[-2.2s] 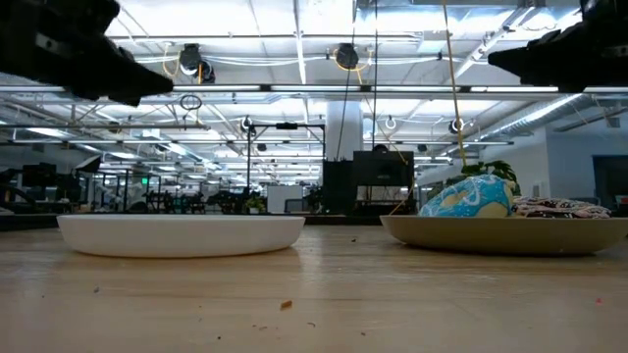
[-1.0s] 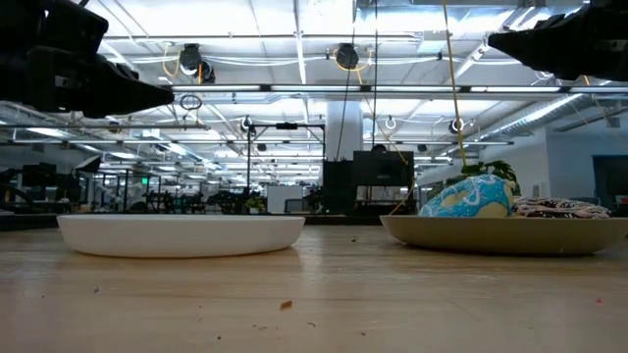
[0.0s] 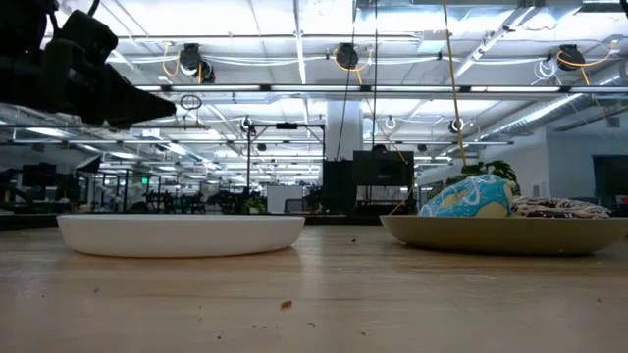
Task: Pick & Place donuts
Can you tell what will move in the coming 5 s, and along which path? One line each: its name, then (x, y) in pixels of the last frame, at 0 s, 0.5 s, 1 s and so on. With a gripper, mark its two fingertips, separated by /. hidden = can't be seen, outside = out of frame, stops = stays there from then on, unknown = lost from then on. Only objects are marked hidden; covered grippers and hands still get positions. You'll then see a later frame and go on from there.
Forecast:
robot's left gripper: (179, 106)/(177, 104) (178, 107)/(177, 105) (177, 113)/(176, 111) (177, 113)/(176, 111) (177, 117)/(175, 115) (177, 113)/(176, 111) (179, 101)/(178, 99) (171, 44)/(171, 43) (52, 31)/(43, 25) outside outside
robot's right gripper: outside (97, 71)/(97, 71) outside outside outside outside (495, 12)/(495, 12) (492, 23)/(492, 23) (492, 26)/(492, 26) (494, 40)/(494, 40) (494, 39)/(494, 39)

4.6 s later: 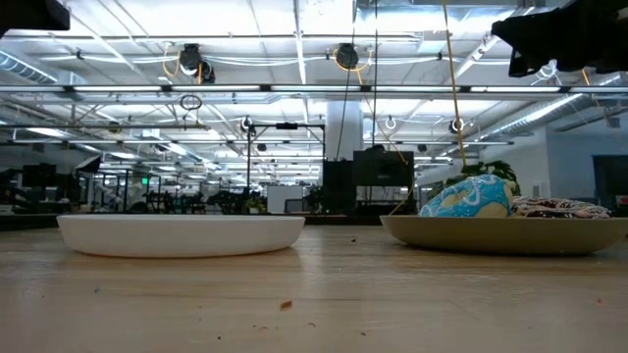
chocolate sprinkle donut: hidden hidden hidden hidden hidden hidden hidden (129, 100) (209, 155) hidden (207, 147)
robot's left gripper: outside outside outside outside outside outside outside (184, 125)/(183, 125) (212, 165)/(211, 165) (190, 240)/(184, 242) (228, 166)/(213, 161)

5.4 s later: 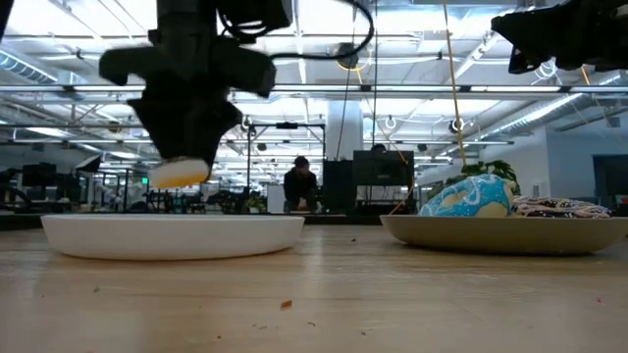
chocolate sprinkle donut: (179, 173) (182, 180) (176, 193) (195, 191) (193, 192) (195, 192) (207, 192) (224, 191) (240, 190) hidden hidden
robot's left gripper: (209, 185)/(187, 183) (200, 190)/(188, 188) (214, 198)/(176, 199) (202, 198)/(197, 197) (212, 197)/(185, 197) (219, 198)/(203, 198) (221, 197)/(208, 196) (229, 198)/(229, 197) (238, 197)/(241, 194) (230, 196)/(228, 192) (210, 128)/(206, 120)
robot's right gripper: (493, 36)/(493, 36) (493, 37)/(493, 37) (493, 36)/(493, 36) (493, 36)/(493, 36) (494, 35)/(494, 35) (425, 57)/(425, 57) (284, 104)/(284, 104) (278, 124)/(278, 124) (241, 187)/(241, 187) (238, 201)/(238, 201) (314, 51)/(314, 51)

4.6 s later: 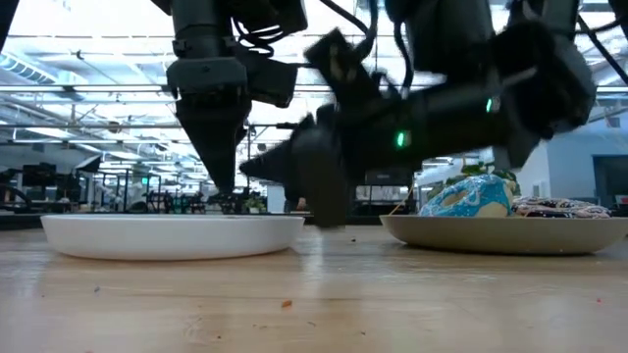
pale pink sprinkle donut: hidden hidden hidden hidden hidden hidden hidden hidden hidden (14, 133) (64, 68)
robot's left gripper: (233, 196)/(230, 193) (199, 109)/(195, 98) (154, 90)/(142, 81) (77, 120)/(31, 93) (16, 126)/outside (2, 199)/outside outside outside outside outside (89, 54)/(85, 50)
robot's right gripper: (238, 189)/(238, 189) (357, 22)/(357, 22) (497, 23)/(497, 23) (519, 17)/(519, 17) (529, 10)/(529, 10) (529, 5)/(529, 5) (529, 2)/(529, 2) stops

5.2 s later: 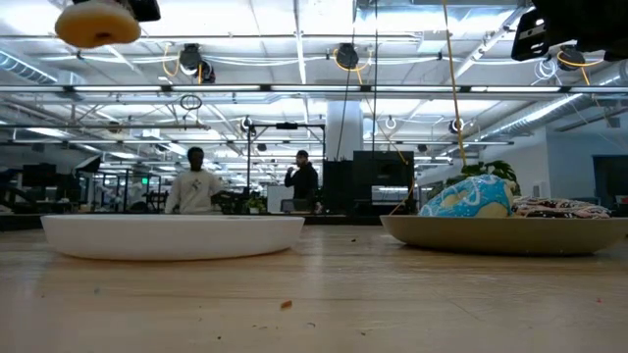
pale pink sprinkle donut: (97, 24) (145, 66) (173, 120) (170, 195) (172, 225) stops
robot's left gripper: (109, 40)/(108, 39) (116, 51)/(113, 48) (183, 149)/(181, 148) (167, 232)/(160, 234) (192, 184)/(169, 183) (126, 106)/(112, 92) (31, 48)/(28, 46) (48, 28)/(45, 24) outside outside outside
robot's right gripper: outside (529, 2)/(529, 2) (529, 9)/(529, 9) stops

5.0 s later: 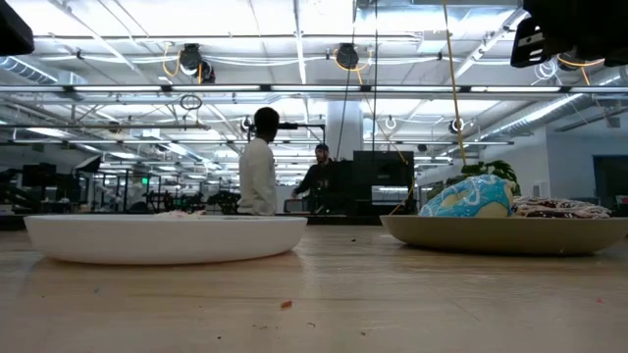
light blue frosted donut: hidden hidden hidden hidden hidden hidden hidden hidden (0, 51) (109, 57) (102, 215)
robot's left gripper: outside outside outside outside outside outside outside outside outside (122, 69)/(121, 67) (114, 220)/(112, 220)
robot's right gripper: (528, 13)/(528, 13) (528, 6)/(528, 6) (528, 0)/(528, 0) outside outside outside outside outside (528, 3)/(528, 3) (528, 9)/(528, 9) (528, 13)/(528, 13)

